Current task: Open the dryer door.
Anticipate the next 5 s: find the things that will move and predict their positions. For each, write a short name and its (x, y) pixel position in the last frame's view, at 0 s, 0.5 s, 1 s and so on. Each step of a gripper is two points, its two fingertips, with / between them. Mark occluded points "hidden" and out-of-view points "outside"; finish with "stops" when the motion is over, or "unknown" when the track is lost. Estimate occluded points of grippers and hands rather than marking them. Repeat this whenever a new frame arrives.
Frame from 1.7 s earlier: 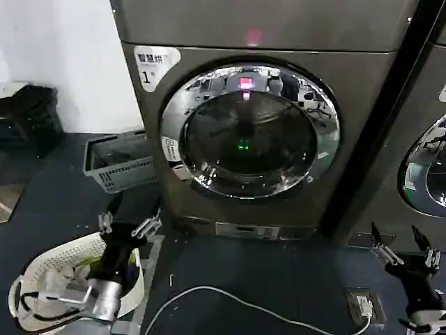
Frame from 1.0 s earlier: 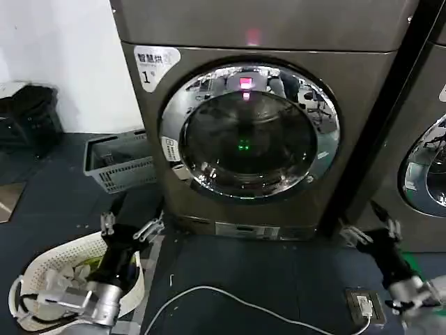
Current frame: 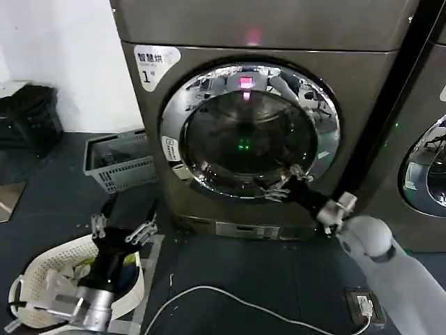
round chrome and glass dryer door: (250, 131) (250, 131) (250, 131) (250, 131) (248, 135) (246, 139) (246, 148) (247, 165) (249, 169) stops
left gripper: (116, 193)/(157, 197) (113, 194)/(154, 198) (110, 194)/(151, 200) (107, 195)/(148, 201) (101, 194)/(143, 200) (96, 193)/(138, 198) (94, 192)/(135, 198) (97, 193)/(138, 198) (103, 183)/(140, 190) (117, 169)/(149, 180) (153, 159)/(181, 178)
right gripper: (254, 179)/(275, 159) (228, 174)/(248, 153) (201, 169)/(221, 147) (174, 164)/(194, 140) (171, 178)/(186, 150) (168, 192)/(178, 160) (178, 216)/(182, 179) (210, 254)/(202, 211) (254, 281)/(241, 229) (291, 301)/(277, 241) outside

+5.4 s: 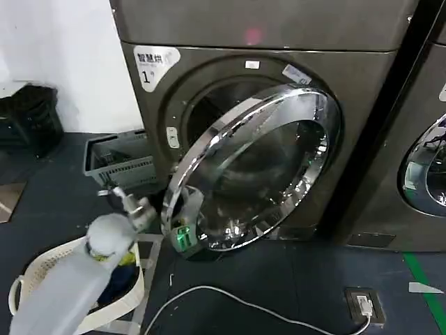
round chrome and glass dryer door: (251, 170) (304, 209) (383, 225) (417, 202) (424, 188) stops
left gripper: (187, 164)/(208, 190) (256, 177)/(277, 213) (329, 186)/(338, 232) (389, 188)/(407, 226) (383, 190)/(402, 230) (319, 196)/(335, 235) (232, 203)/(238, 234) (163, 223)/(158, 238) (119, 245)/(112, 247) (110, 253)/(105, 254) (95, 246)/(91, 248)

